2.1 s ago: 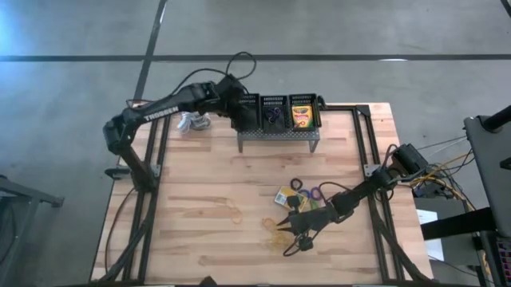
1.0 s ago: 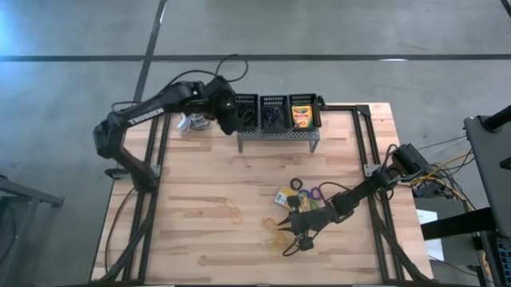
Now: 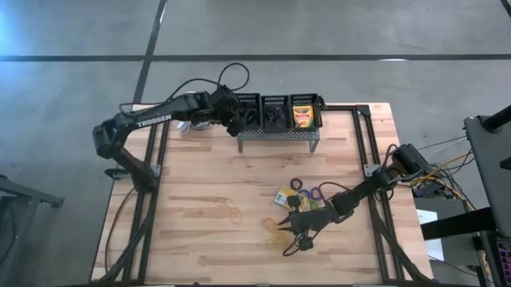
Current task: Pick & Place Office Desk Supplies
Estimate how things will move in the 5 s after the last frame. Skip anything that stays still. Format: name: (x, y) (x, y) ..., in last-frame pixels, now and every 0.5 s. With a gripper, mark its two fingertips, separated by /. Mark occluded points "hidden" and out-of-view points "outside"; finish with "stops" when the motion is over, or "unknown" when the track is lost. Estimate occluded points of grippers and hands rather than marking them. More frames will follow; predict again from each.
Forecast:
yellow rubber band: (273, 226) (273, 226) (273, 226) (273, 226) (273, 226) (273, 226) (272, 220) (269, 193) (266, 183) (262, 198) (260, 201)
robot's left gripper: (229, 115)/(230, 115) (231, 117)/(232, 117) (222, 127)/(222, 127) (244, 196)/(244, 197) (255, 219)/(255, 220) (257, 217)/(257, 218) (256, 217)/(256, 217) (256, 216)/(256, 217) (255, 215)/(255, 215) (252, 196)/(254, 204) (252, 184)/(257, 196)
robot's right gripper: (278, 228)/(277, 226) (278, 228)/(277, 226) (278, 227)/(277, 224) (279, 230)/(278, 226) (277, 230)/(276, 223) (278, 227)/(278, 225) (273, 218)/(273, 218) (268, 189)/(268, 189) (266, 177)/(266, 177) (262, 194)/(262, 194) (260, 196)/(260, 196)

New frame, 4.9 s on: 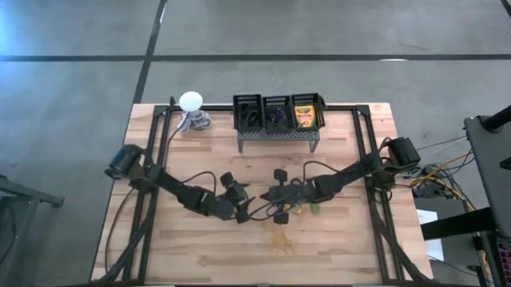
yellow rubber band: (260, 201) (260, 201) (259, 200) (259, 173) (254, 109) (252, 113) (250, 114) (248, 117) stops
robot's left gripper: (251, 185)/(256, 197) (253, 187)/(256, 195) (256, 196)/(256, 196) (260, 169)/(260, 169) (250, 99)/(250, 99) (244, 106)/(245, 107) (245, 102)/(251, 110) (239, 108)/(246, 116) (245, 123)/(251, 132) (249, 181)/(252, 192) (246, 200)/(249, 210)
robot's right gripper: (261, 196)/(261, 196) (260, 198)/(260, 198) (267, 194)/(267, 191) (282, 221)/(282, 216) (288, 216)/(288, 212) stops

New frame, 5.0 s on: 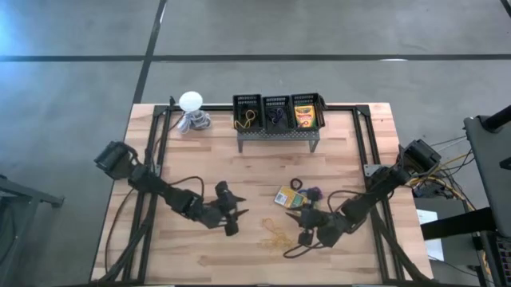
yellow crayon box: (291, 199) (291, 199) (291, 199) (291, 199) (286, 201) (280, 206) stops
robot's left gripper: (246, 200)/(249, 210) (250, 203)/(253, 213) (261, 206)/(264, 216) (261, 204)/(264, 213) (265, 200)/(267, 209) (276, 204)/(275, 215) (273, 201)/(273, 213) (274, 202)/(275, 207) stops
robot's right gripper: (286, 212)/(287, 209) (287, 215)/(288, 211) (303, 215)/(302, 205) (304, 208)/(300, 203) (293, 204)/(293, 204) (286, 212)/(286, 212) (283, 209)/(283, 209) (278, 211)/(278, 210) (289, 209)/(288, 200) (286, 207)/(286, 198) (282, 209)/(282, 202)

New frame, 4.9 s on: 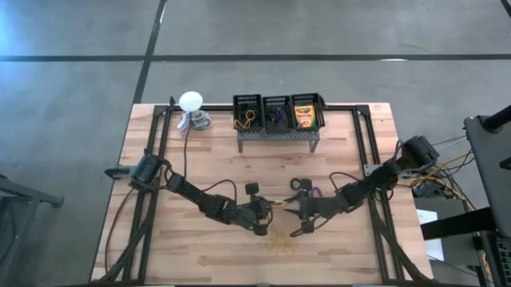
yellow crayon box: (278, 203) (280, 203) (290, 165) (307, 104) (304, 104) (304, 108) (303, 111) (304, 115) stops
robot's left gripper: (275, 202)/(275, 205) (275, 201)/(276, 207) (261, 194)/(265, 206) stops
robot's right gripper: (284, 209)/(284, 201) (281, 206)/(281, 205) (290, 186)/(290, 185) (310, 107)/(311, 106) (307, 105)/(307, 104) (306, 108)/(307, 107) (304, 108)/(308, 105) (316, 102)/(322, 98) (324, 117)/(328, 113) (326, 119)/(329, 115) (322, 150)/(324, 146)

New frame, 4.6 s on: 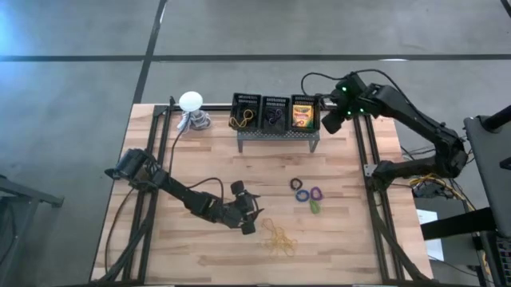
black hair tie: (296, 184) hidden hidden hidden hidden hidden hidden (264, 141) (267, 120) stops
robot's right gripper: (328, 118)/(332, 114) (318, 162)/(319, 158) (299, 191)/(299, 186) (292, 194)/(293, 187) (289, 189)/(290, 184) (290, 191)/(290, 187) (280, 195)/(280, 194) (263, 138)/(264, 137) (271, 122)/(272, 119) (276, 134)/(279, 126) (285, 199)/(285, 191)

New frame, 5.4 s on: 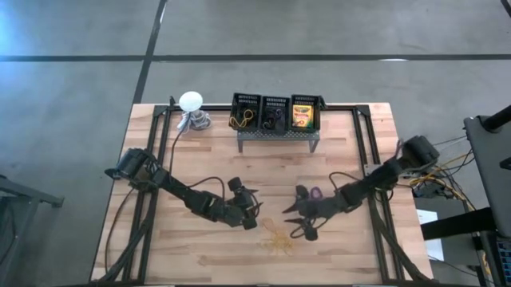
robot's left gripper: (258, 191)/(263, 202) (249, 205)/(251, 217) (234, 220)/(235, 230) (238, 216)/(239, 224) (240, 223)/(240, 224) (248, 225)/(248, 225) (243, 213)/(243, 214) (239, 210)/(238, 218) (237, 206)/(236, 213) (235, 202)/(235, 208) (236, 206)/(236, 206)
robot's right gripper: (284, 220)/(283, 213) (275, 229)/(274, 223) stops

